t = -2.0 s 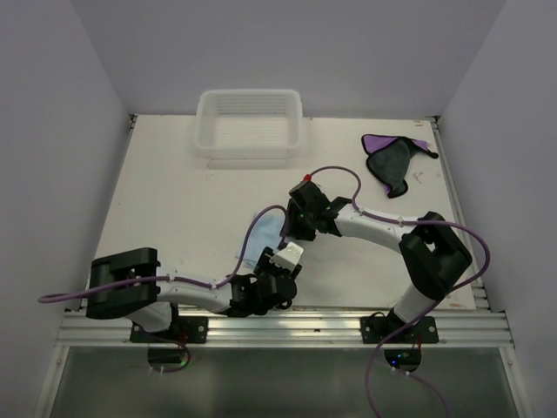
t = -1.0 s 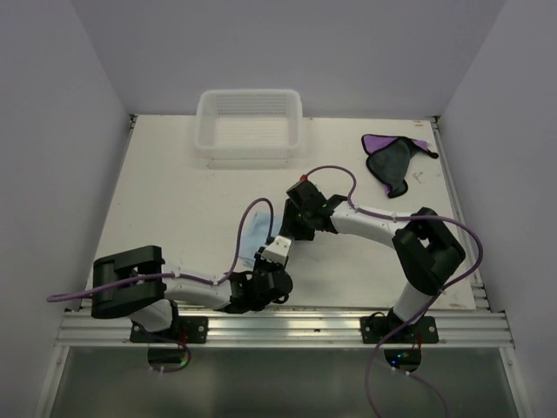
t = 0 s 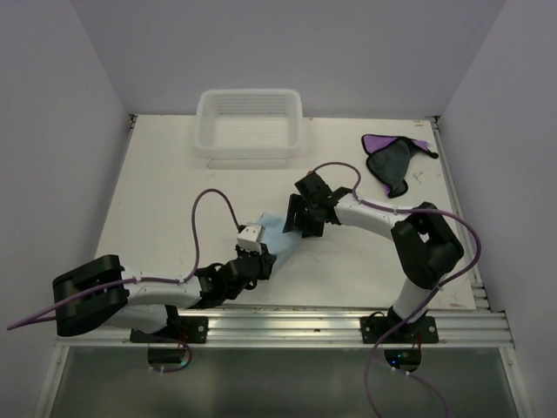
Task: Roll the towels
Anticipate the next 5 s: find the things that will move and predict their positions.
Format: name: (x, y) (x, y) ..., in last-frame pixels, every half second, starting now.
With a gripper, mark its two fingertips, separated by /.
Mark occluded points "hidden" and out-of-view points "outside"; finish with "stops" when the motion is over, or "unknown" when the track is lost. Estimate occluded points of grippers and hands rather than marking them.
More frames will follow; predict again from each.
robot's left gripper: (269, 254)/(275, 256) (267, 258)/(271, 258) (265, 257)/(268, 256) (263, 259)/(267, 257) (264, 262)/(267, 260) (262, 259)/(264, 257) (261, 258)/(263, 256) (260, 259)/(263, 256) (258, 260)/(263, 257) (248, 244)/(262, 243) (261, 245)/(279, 252)
robot's right gripper: (286, 230)/(303, 234) (296, 218)/(318, 223) (301, 219)/(323, 224) (288, 226)/(310, 232) (277, 231)/(299, 237) (268, 235)/(290, 241) (263, 234)/(283, 239) (266, 234)/(278, 236) (266, 235)/(277, 237) (268, 234)/(280, 235) (268, 233)/(282, 235)

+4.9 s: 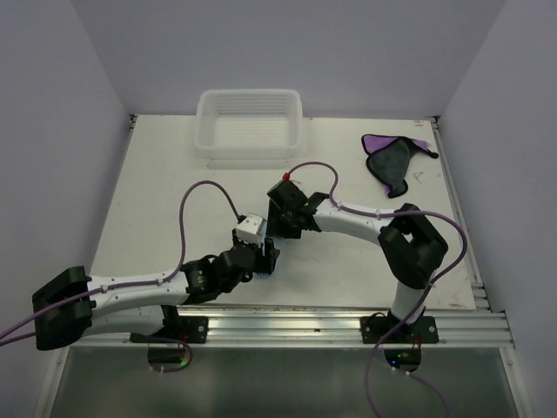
light blue towel: (267, 246) (268, 246) (268, 246) (270, 246) (272, 247) (267, 247) (263, 249) (258, 251) (255, 252) (255, 252) (260, 252)
robot's left gripper: (260, 244)/(279, 250) (261, 251)/(280, 259) (264, 256)/(272, 259) (266, 258)/(267, 259) (265, 260)/(266, 260) (261, 259)/(261, 259) (256, 262)/(256, 262) (250, 263)/(251, 262) (250, 263)/(251, 263) (250, 263)/(251, 262) (240, 266)/(254, 263)
robot's right gripper: (268, 233)/(282, 235) (268, 234)/(283, 236) (266, 235)/(282, 236) (265, 232)/(284, 234) (278, 214)/(299, 217) (286, 205)/(311, 210) (261, 223)/(283, 226) (252, 232)/(277, 234) (245, 239)/(267, 241) (244, 239)/(261, 240) (251, 239)/(264, 240)

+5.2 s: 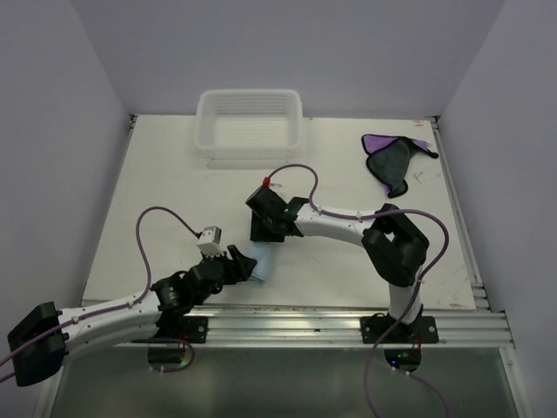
light blue towel: (262, 253) (268, 255) (269, 256) (270, 256) hidden (275, 258) (276, 260) (274, 262) stops
robot's left gripper: (238, 262)/(254, 260) (244, 257)/(266, 263) (256, 260)/(278, 271) (258, 262)/(280, 273) (261, 266)/(271, 271) (261, 272)/(270, 276) (264, 277)/(272, 280) (263, 278)/(272, 281) (260, 279)/(268, 281) (260, 279)/(267, 280) (253, 278)/(271, 281)
robot's right gripper: (254, 238)/(267, 238) (260, 238)/(275, 240) (263, 239)/(278, 241) (262, 238)/(279, 240) (263, 238)/(280, 241) (268, 234)/(288, 238) (288, 216)/(313, 222) (269, 235)/(296, 238) (261, 242)/(288, 245) (257, 246)/(281, 250) (259, 245)/(276, 248)

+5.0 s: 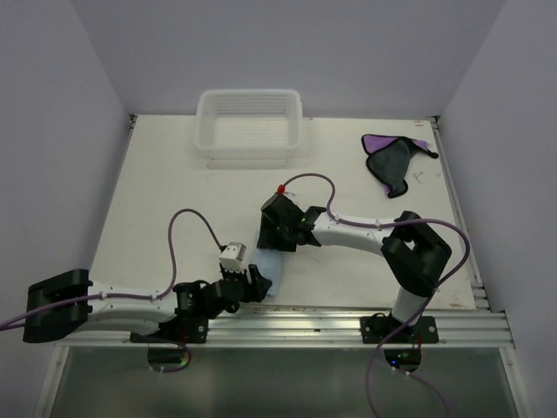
light blue towel: (270, 263) (270, 262) (271, 262) hidden hidden hidden (269, 260) (268, 256) (265, 246) (260, 227) (245, 168)
robot's left gripper: (253, 278)/(270, 281) (249, 268)/(271, 272) (251, 261)/(275, 268) (252, 260)/(278, 269) (253, 258)/(279, 268) (250, 261)/(275, 268) (248, 265)/(271, 270) (250, 266)/(268, 270) (249, 269)/(264, 273) (243, 250)/(256, 252) (232, 208)/(245, 209)
robot's right gripper: (259, 245)/(276, 248) (259, 244)/(276, 246) (260, 244)/(276, 246) (260, 244)/(276, 246) (261, 242)/(277, 244) (261, 242)/(277, 245) (259, 242)/(280, 246) (270, 230)/(293, 236) (286, 208)/(309, 216) (308, 202)/(332, 209) (327, 216)/(353, 221)

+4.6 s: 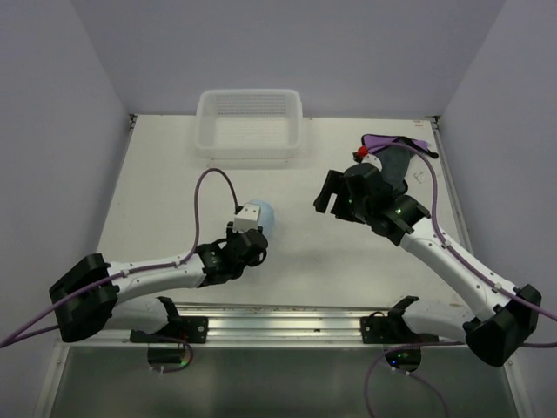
light blue towel: (259, 223) (241, 154) (227, 102) (229, 120) (228, 124) stops
robot's left gripper: (243, 241)/(256, 243) (228, 188)/(242, 188) (216, 110)/(229, 109) (219, 132)/(231, 132) (220, 139)/(231, 138) (218, 139)/(235, 138) (217, 139)/(237, 137) (214, 139)/(238, 137) (210, 127)/(236, 124) (209, 100)/(238, 98) (214, 106)/(248, 107)
robot's right gripper: (316, 202)/(342, 209) (327, 224)/(354, 228) (326, 235)/(352, 238) (324, 238)/(349, 241) (322, 240)/(348, 242) (323, 240)/(348, 243) (323, 239)/(348, 242) (323, 239)/(347, 243) (322, 238)/(347, 242) (324, 234)/(350, 238) (344, 209)/(371, 214)

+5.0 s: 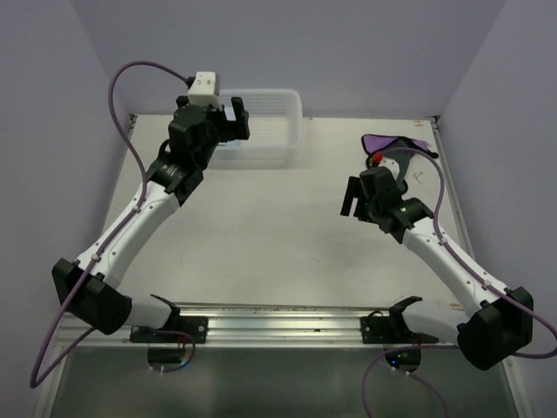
purple and dark grey towel: (394, 160) (394, 160) (394, 160) (394, 160) (394, 160) (385, 172) (367, 188) (342, 205) (320, 219) stops
robot's left gripper: (212, 111)/(247, 113) (207, 162)/(239, 166) (213, 178)/(245, 184) (223, 184)/(253, 191) (225, 187)/(254, 195) (224, 185)/(254, 193) (223, 182)/(254, 190) (227, 183)/(257, 192) (243, 194)/(270, 206) (263, 214)/(287, 230) (264, 213)/(288, 229)
robot's right gripper: (346, 207)/(373, 212) (378, 197)/(398, 204) (374, 178)/(386, 182) (364, 167)/(376, 169) (365, 160)/(373, 162) (372, 168)/(372, 168) (336, 190)/(336, 190) (298, 233)/(312, 233) (352, 215)/(365, 223) (371, 212)/(381, 220) (367, 205)/(375, 212)

